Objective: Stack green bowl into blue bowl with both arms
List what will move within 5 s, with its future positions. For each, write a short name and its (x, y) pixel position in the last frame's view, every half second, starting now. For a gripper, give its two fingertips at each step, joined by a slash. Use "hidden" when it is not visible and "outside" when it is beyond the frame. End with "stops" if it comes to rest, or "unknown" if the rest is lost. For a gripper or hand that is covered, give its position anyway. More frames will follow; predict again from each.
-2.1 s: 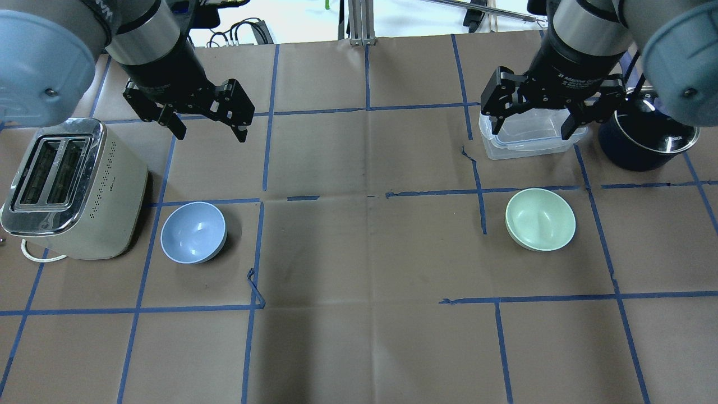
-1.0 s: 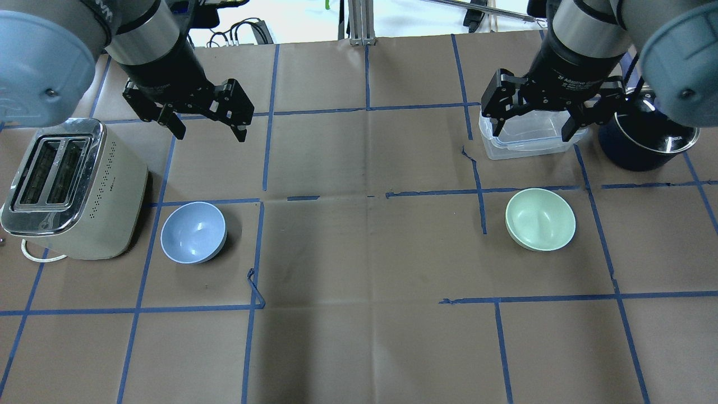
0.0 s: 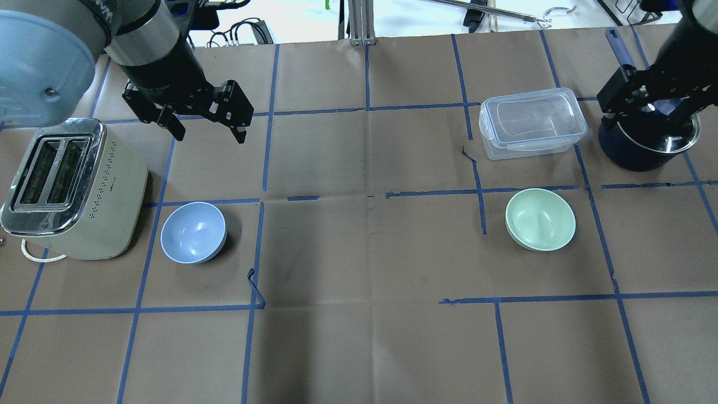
blue bowl: (193, 232) (193, 232) (193, 232) (193, 232) (193, 232) (193, 232) (195, 231) (221, 212) (285, 181) (343, 175) (357, 181)
green bowl: (540, 219) (540, 219) (540, 219) (540, 219) (540, 219) (540, 219) (541, 215) (549, 196) (563, 160) (571, 132) (568, 126)
robot's left gripper: (185, 137)/(241, 138) (182, 138)/(237, 139) (185, 163)/(237, 163) (186, 194)/(234, 192) (204, 222)/(247, 221) (209, 239)/(247, 240) (225, 239)/(233, 239) (244, 215)/(246, 215) (316, 176)/(318, 176) (377, 180)/(379, 180) (390, 193)/(393, 193)
robot's right gripper: (604, 127)/(667, 124) (618, 162)/(675, 160) (589, 189)/(639, 188) (563, 201)/(608, 202) (553, 210)/(596, 213) (553, 214)/(593, 217) (566, 217)/(576, 217) (579, 200)/(581, 201) (602, 158)/(605, 158) (609, 127)/(611, 127) (607, 122)/(610, 122)

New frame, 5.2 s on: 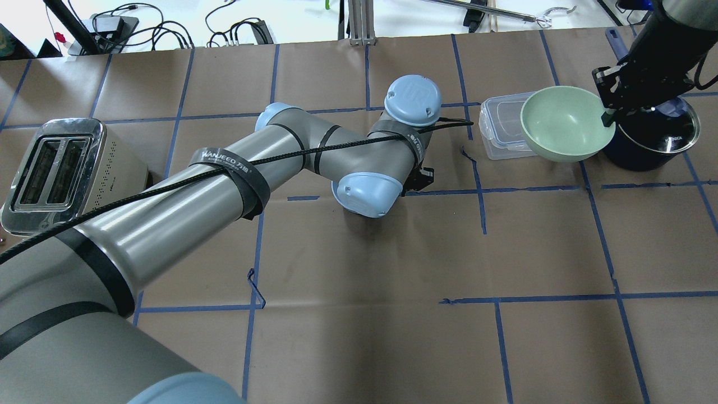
green bowl: (567, 123) (537, 122) (507, 121) (477, 119) (415, 131) (359, 146) (359, 165) (362, 181) stops
robot's left gripper: (387, 190)/(398, 191) (355, 168)/(399, 172) (262, 148)/(314, 150) (194, 150)/(250, 150) (185, 132)/(240, 129) (184, 135)/(239, 132) stops
robot's right gripper: (607, 123)/(609, 123) (606, 123)/(609, 123) (600, 122)/(602, 122) (527, 121)/(529, 121) (429, 141)/(431, 141) (394, 152)/(395, 153) (391, 169)/(393, 169) (390, 177)/(395, 178) (378, 154)/(407, 161) (394, 129)/(444, 137) (483, 125)/(543, 130)

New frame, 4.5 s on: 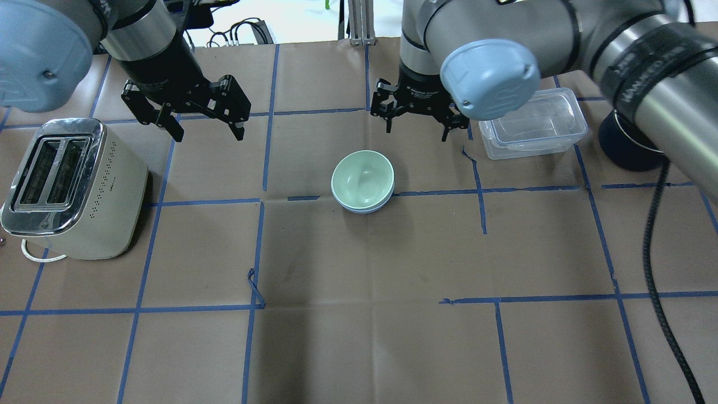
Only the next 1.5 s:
robot's right gripper: (395, 129)/(445, 137) (484, 125)/(544, 130) (497, 124)/(560, 130) (486, 127)/(548, 132)

